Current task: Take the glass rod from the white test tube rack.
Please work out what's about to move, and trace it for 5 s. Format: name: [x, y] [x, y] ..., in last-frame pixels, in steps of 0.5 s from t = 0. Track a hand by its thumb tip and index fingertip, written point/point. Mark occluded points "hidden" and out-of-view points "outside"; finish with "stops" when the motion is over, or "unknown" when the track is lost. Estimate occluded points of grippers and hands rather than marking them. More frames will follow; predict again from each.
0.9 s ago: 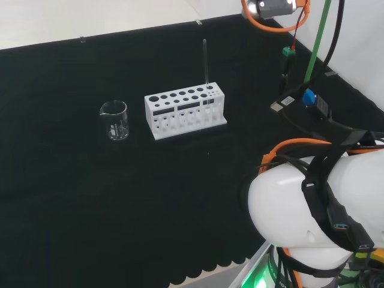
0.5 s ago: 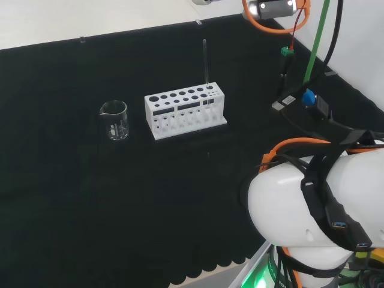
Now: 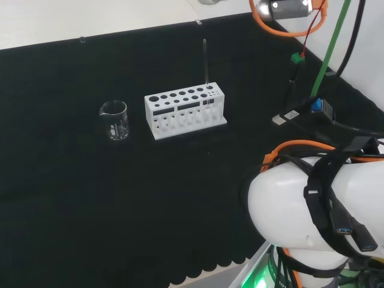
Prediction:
robot hand: [205, 1]/[209, 0] [207, 2]/[211, 0] [207, 0]/[211, 0] outside outside outside outside outside [187, 9]/[196, 0] [191, 15]/[201, 0] [192, 24]/[202, 8]

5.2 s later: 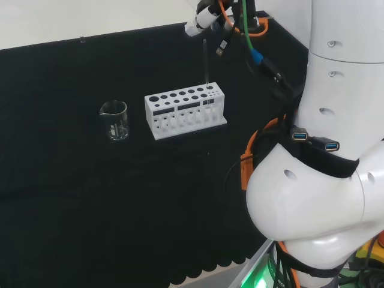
thin glass rod: [207, 78] [207, 78] [207, 78] [207, 78] [207, 78] [207, 78] [206, 78] [208, 77] [209, 62] [210, 51] [211, 40]
robot hand: [191, 29]/[202, 13] [192, 38]/[202, 23] [195, 44]/[201, 30] [199, 48]/[200, 37] [203, 52]/[199, 44] [203, 53]/[199, 46] [203, 53]/[200, 48] [206, 53]/[201, 48] [212, 40]/[206, 38] [214, 31]/[207, 28] [215, 22]/[208, 19]

